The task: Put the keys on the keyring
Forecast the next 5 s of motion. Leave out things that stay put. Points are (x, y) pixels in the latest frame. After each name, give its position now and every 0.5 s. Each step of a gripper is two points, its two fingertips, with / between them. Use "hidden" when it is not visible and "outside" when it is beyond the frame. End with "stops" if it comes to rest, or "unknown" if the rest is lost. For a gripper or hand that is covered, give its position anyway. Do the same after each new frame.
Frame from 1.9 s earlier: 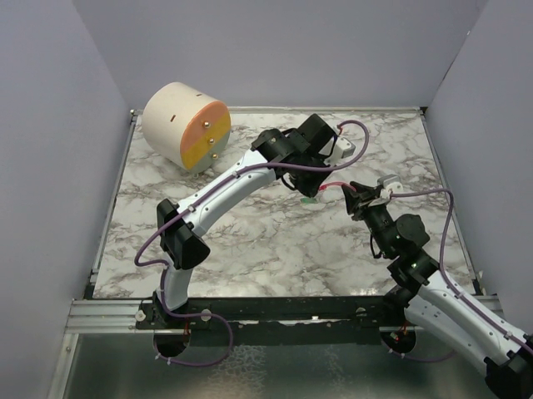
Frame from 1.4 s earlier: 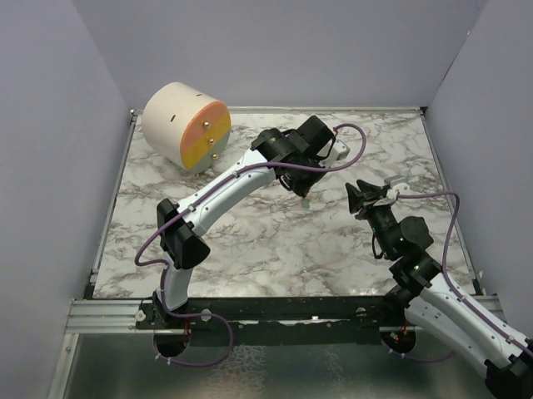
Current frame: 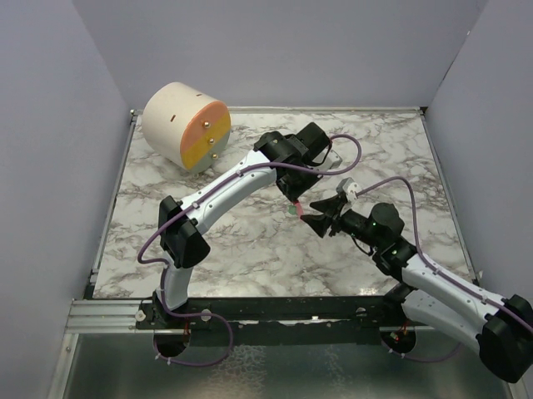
green-tagged key: (292, 210) (291, 215) (293, 216) (294, 216) (296, 219) (300, 217) hidden hidden (305, 213) (304, 214) (295, 208)
keyring with pink strap: (298, 207) (297, 213) (299, 211) (300, 211) hidden (306, 207) (318, 202) (320, 201) (320, 201) (313, 204) (302, 208)
robot's left gripper: (294, 200)/(294, 200) (294, 206)/(294, 206) (297, 208)/(297, 208) (298, 209)/(298, 209) (300, 211)/(300, 211) (301, 210)/(301, 210) (300, 212)/(300, 213) (299, 213)/(299, 213) (299, 211)/(299, 211) (301, 208)/(301, 208) (300, 204)/(300, 204)
robot's right gripper: (302, 215)/(310, 204) (301, 217)/(307, 209) (298, 217)/(303, 209) (296, 218)/(299, 214) (295, 217)/(297, 214) (299, 212)/(300, 211) (306, 207)/(307, 206) stops

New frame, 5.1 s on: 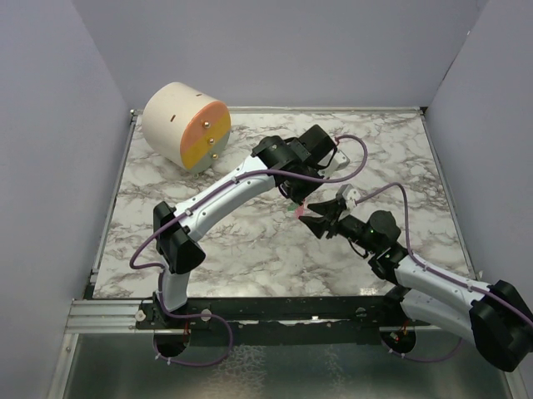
green-tagged key: (292, 206) hidden (308, 201) (311, 204) (309, 202) (304, 200) (297, 187) (297, 185) (297, 187) (293, 180) (273, 170)
keyring with pink strap: (300, 209) (299, 196) (315, 198) (319, 202) (319, 196) (314, 187) (308, 178) (309, 182) (307, 179) (299, 174) (277, 163)
robot's left gripper: (301, 200)/(301, 200) (299, 187)/(299, 187) (312, 196)/(312, 196) (314, 196)/(314, 196) (301, 178)/(309, 186) (278, 170)/(292, 180) (260, 176)/(275, 184) (258, 180)/(273, 188) (257, 181)/(272, 189) (247, 183)/(262, 190) (242, 186)/(257, 193)
robot's right gripper: (300, 215)/(308, 205) (311, 209)/(323, 199) (307, 211)/(320, 199) (310, 201)/(313, 199) (312, 199)/(314, 197) (317, 190)/(320, 188) (322, 188)/(325, 187) (327, 200)/(329, 198) (327, 196)/(330, 194) (321, 191)/(323, 189) (293, 173)/(295, 171)

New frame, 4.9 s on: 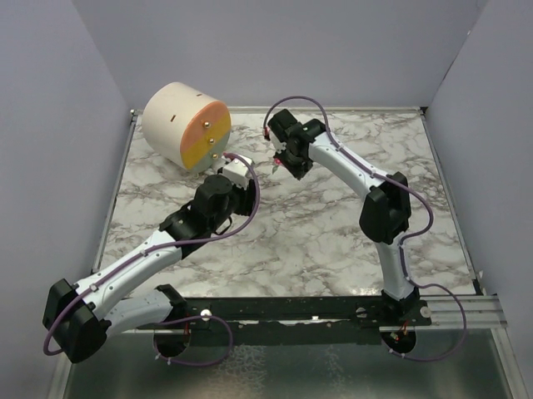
green-tagged key: (275, 169) (265, 175) (264, 184) (269, 185) (263, 171) (269, 176) (278, 180) (282, 180) stops
keyring with pink strap: (279, 162) (268, 167) (272, 182) (276, 182) (268, 164) (282, 179) (297, 189) (306, 193) stops
robot's left gripper: (242, 186)/(258, 193) (238, 186)/(254, 192) (236, 185)/(251, 191) (235, 186)/(251, 192) (231, 183)/(247, 189) (230, 184)/(246, 189) (230, 184)/(246, 189) (230, 188)/(248, 194) (228, 180)/(257, 186) (232, 173)/(261, 175) unknown
robot's right gripper: (299, 178)/(301, 176) (282, 178)/(284, 176) (287, 196)/(289, 194) (294, 198)/(296, 196) (280, 173)/(282, 171) (296, 194)/(298, 192) (310, 199)/(330, 187) (311, 182)/(337, 174) (334, 180)/(362, 179) (338, 191)/(364, 189) unknown

